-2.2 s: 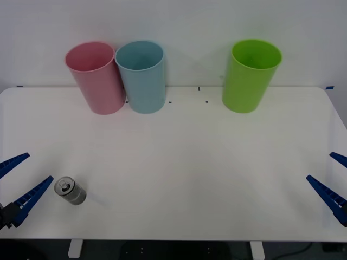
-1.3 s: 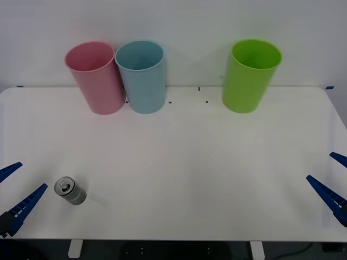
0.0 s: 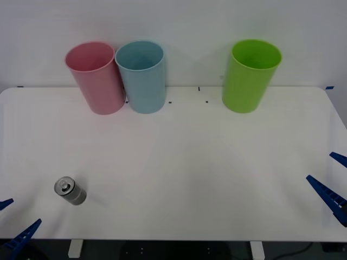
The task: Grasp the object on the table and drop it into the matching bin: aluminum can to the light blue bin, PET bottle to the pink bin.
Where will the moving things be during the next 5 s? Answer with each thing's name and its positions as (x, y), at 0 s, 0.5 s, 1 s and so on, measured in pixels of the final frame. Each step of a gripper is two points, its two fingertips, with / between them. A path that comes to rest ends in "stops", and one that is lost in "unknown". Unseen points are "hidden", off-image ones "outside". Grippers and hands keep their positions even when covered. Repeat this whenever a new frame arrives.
silver aluminum can: (70, 191) (70, 191) (70, 191) (70, 191) (70, 191) (70, 191) (71, 190) (72, 189) (66, 180) (58, 163) (65, 136)
robot's left gripper: (39, 221)/(13, 202) (55, 215)/(31, 198) (69, 208)/(45, 191) (84, 200)/(61, 184) (93, 193)/(70, 177) (94, 192)/(72, 176) (86, 187)/(78, 181) (82, 184)/(80, 183) (78, 174)/(76, 173) (66, 159)/(64, 157) (78, 128)/(76, 127)

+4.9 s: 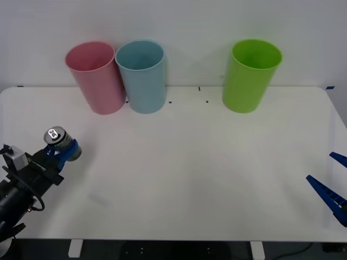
silver aluminum can: (63, 144) (72, 114) (81, 85) (90, 56) (99, 32) (115, 20) (126, 15) (133, 12) (133, 12) hidden hidden
robot's left gripper: (74, 136)/(72, 135) (90, 108)/(88, 107) (97, 79)/(94, 78) (97, 47)/(95, 47) (108, 25)/(106, 25) (123, 14)/(120, 14) (137, 10)/(135, 10) (138, 9)/(135, 9) (145, 9)/(127, 9) (152, 10)/(120, 10) (149, 14)/(118, 15)

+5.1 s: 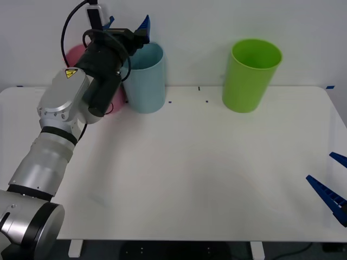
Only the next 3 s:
robot's left gripper: (147, 17)/(115, 18) (131, 34)/(100, 34) (104, 63)/(75, 58) (68, 96)/(40, 83) (38, 121)/(12, 104) (27, 140)/(2, 122) (27, 146)/(1, 128)

